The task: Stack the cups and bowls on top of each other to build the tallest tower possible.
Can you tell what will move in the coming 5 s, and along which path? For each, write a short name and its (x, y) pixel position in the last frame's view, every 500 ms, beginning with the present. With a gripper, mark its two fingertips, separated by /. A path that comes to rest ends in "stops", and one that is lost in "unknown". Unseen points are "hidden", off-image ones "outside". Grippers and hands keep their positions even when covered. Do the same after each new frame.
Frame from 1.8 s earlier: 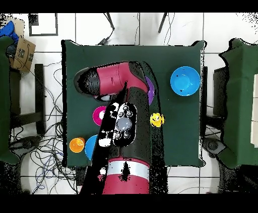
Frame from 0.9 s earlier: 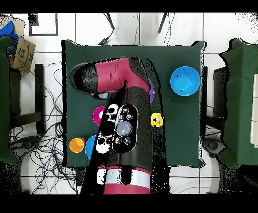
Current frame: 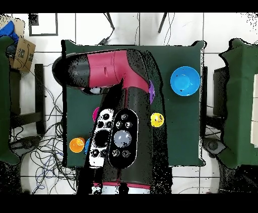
gripper: (114, 77)/(123, 80) (107, 76)/(116, 79) (98, 80)/(107, 84) (84, 87)/(92, 91) (85, 92)/(93, 97) (95, 101)/(101, 107) (94, 114)/(100, 120) (93, 118)/(100, 124) (95, 119)/(101, 125) (93, 120)/(99, 126) (90, 122)/(96, 128)

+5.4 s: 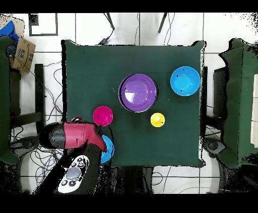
gripper: (89, 122)/(94, 128) (83, 121)/(89, 126) (79, 121)/(85, 127) (78, 121)/(84, 127) (78, 123)/(83, 129) (76, 126)/(81, 132) (74, 127)/(79, 133) (74, 127)/(79, 132) (75, 122)/(80, 128) (77, 122)/(82, 128) (79, 123)/(84, 129)

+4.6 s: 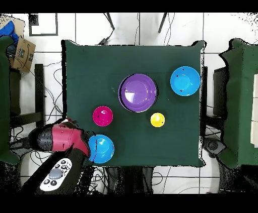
gripper: (78, 122)/(83, 128) (79, 123)/(84, 129) (78, 123)/(83, 129) (78, 124)/(83, 130) (77, 126)/(82, 132) (78, 126)/(83, 132) (77, 129)/(81, 135) (75, 130)/(80, 136) (72, 131)/(76, 137) (71, 129)/(75, 135) (71, 127)/(75, 133)

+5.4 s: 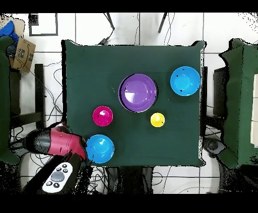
orange cup: hidden (78, 145) (79, 144) (79, 144) (79, 144) (81, 144) (81, 146) (77, 151) hidden hidden hidden
blue bowl: (100, 149) (100, 149) (100, 149) (100, 149) (100, 149) (104, 149) (105, 150) (105, 150) (105, 150) hidden (105, 150)
gripper: (70, 127)/(74, 133) (72, 129)/(76, 136) (73, 132)/(77, 138) (75, 133)/(79, 139) (75, 133)/(79, 139) (77, 133)/(81, 139) (80, 138)/(80, 138) (77, 142)/(77, 142) (72, 148)/(72, 148) (85, 126)/(85, 126) (114, 96)/(114, 96)

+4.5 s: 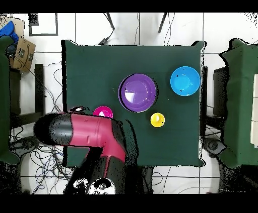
orange cup: hidden hidden (132, 88) (133, 73) (134, 67) (134, 68) (135, 71) (136, 75) (139, 78) hidden hidden
gripper: (92, 117)/(92, 117) (119, 91)/(119, 91) (130, 82)/(130, 82) (130, 65)/(130, 65) (128, 60)/(128, 60) (128, 62)/(128, 62) (128, 64)/(128, 64) (130, 68)/(130, 68) (133, 73)/(133, 73) (136, 72)/(136, 72) (135, 69)/(135, 69)

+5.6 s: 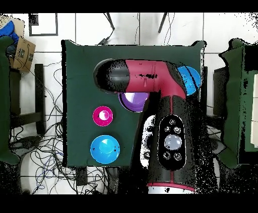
gripper: (132, 73)/(132, 73) (132, 79)/(132, 79) (132, 81)/(132, 81) (132, 82)/(132, 82) (131, 82)/(131, 82) (131, 81)/(131, 81) (131, 81)/(131, 81) (130, 84)/(130, 84) (129, 89)/(129, 89) (128, 92)/(128, 92) (128, 92)/(128, 92)

